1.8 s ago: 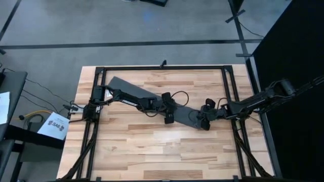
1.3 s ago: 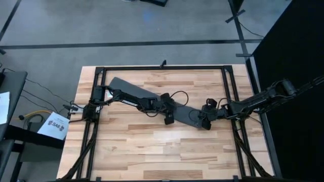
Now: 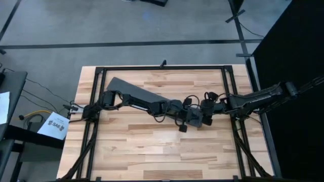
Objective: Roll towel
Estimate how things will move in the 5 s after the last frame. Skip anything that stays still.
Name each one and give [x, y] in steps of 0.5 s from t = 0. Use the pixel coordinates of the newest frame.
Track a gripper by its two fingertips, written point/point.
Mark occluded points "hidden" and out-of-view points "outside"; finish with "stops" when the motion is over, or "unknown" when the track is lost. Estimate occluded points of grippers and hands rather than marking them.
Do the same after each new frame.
right gripper: [202, 110]/[200, 118] [204, 116]/[202, 122] [202, 118]/[201, 122] [200, 117]/[199, 121] [199, 116]/[197, 120] [199, 116]/[197, 120] [198, 116]/[197, 120] [198, 116]/[197, 120] [197, 115]/[195, 119] stops

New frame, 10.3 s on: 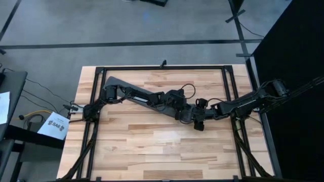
left gripper: [185, 109]/[183, 113] [185, 111]/[183, 114] [184, 109]/[182, 113] [183, 110]/[183, 113] [184, 111]/[184, 115] [184, 112]/[185, 116] [184, 113]/[185, 117] [183, 114]/[184, 117] [182, 113]/[183, 116] [181, 112]/[182, 116] [179, 113]/[180, 116]
right gripper: [191, 113]/[190, 117] [190, 112]/[189, 116] [190, 111]/[189, 115] [190, 111]/[189, 115] [190, 111]/[189, 115] [189, 111]/[188, 115] [187, 111]/[187, 115] [186, 112]/[185, 116] stops

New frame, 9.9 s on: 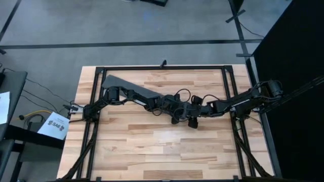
left gripper: [183, 110]/[181, 113] [181, 109]/[180, 113] [180, 109]/[178, 112] [178, 107]/[176, 111] [176, 108]/[176, 111] [176, 109]/[176, 113] [176, 109]/[176, 113] [176, 109]/[176, 112] stops
right gripper: [186, 110]/[185, 114] [184, 109]/[183, 113] [183, 108]/[182, 112] [181, 108]/[180, 112] [181, 108]/[180, 112] [182, 108]/[182, 112] [182, 108]/[181, 112] [180, 107]/[180, 111] stops

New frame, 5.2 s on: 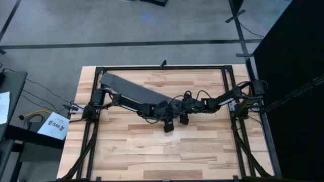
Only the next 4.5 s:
gray towel: [141, 95] [141, 95] [142, 95] [142, 95] [143, 96] [143, 97] [144, 98] [145, 99] stops
right gripper: [178, 107]/[177, 111] [178, 107]/[177, 111] [178, 107]/[177, 111] [178, 107]/[177, 111] [179, 106]/[178, 110] [179, 107]/[179, 111] [178, 109]/[178, 113] [180, 108]/[180, 112] [183, 105]/[183, 109] [186, 102]/[186, 106]

